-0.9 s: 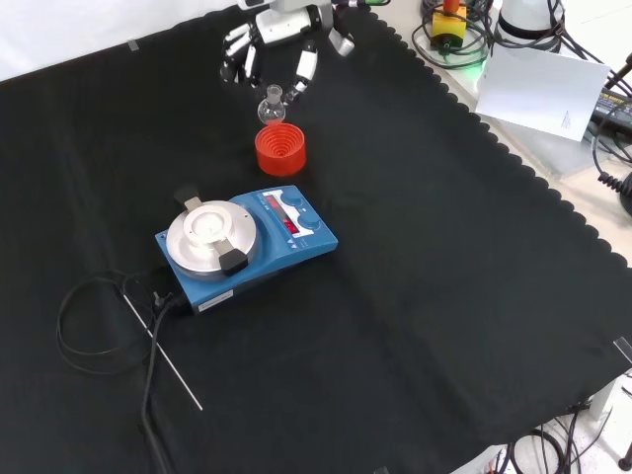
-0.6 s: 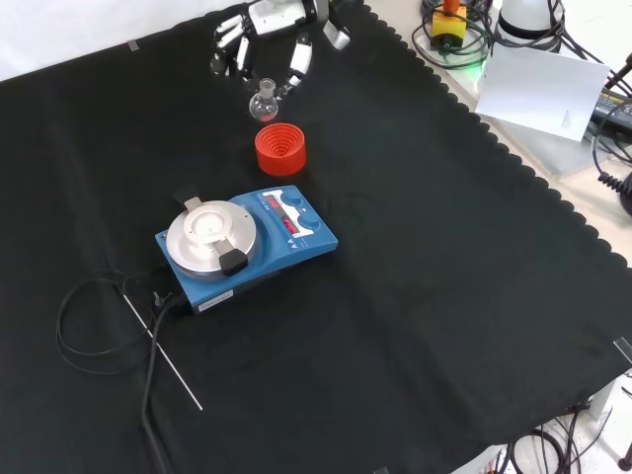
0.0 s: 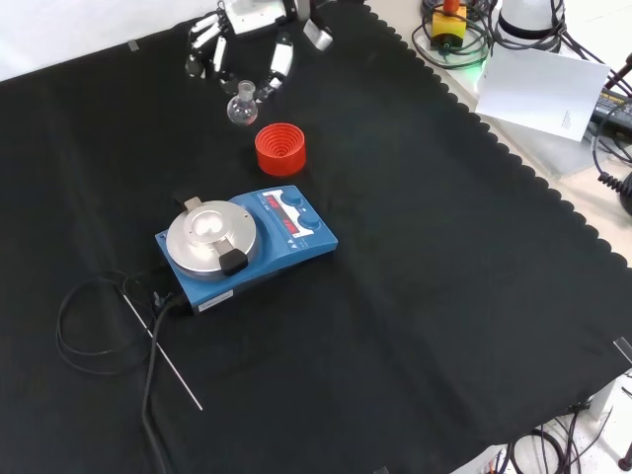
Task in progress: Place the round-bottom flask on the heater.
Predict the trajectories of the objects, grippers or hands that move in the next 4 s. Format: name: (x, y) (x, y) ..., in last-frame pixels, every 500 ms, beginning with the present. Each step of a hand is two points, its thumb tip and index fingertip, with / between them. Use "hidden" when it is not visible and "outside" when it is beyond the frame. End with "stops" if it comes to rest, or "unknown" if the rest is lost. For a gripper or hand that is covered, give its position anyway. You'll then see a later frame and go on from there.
clear glass round-bottom flask: (243, 106) (213, 130) (214, 168) (209, 190) (204, 212) (205, 220) stops
five-fingered robot hand: (257, 97)/(236, 89) (228, 121)/(204, 115) (230, 159)/(204, 155) (225, 180)/(198, 177) (220, 200)/(193, 199) (220, 209)/(193, 208) (217, 207)/(188, 207) (214, 204)/(174, 205) (224, 192)/(179, 197)

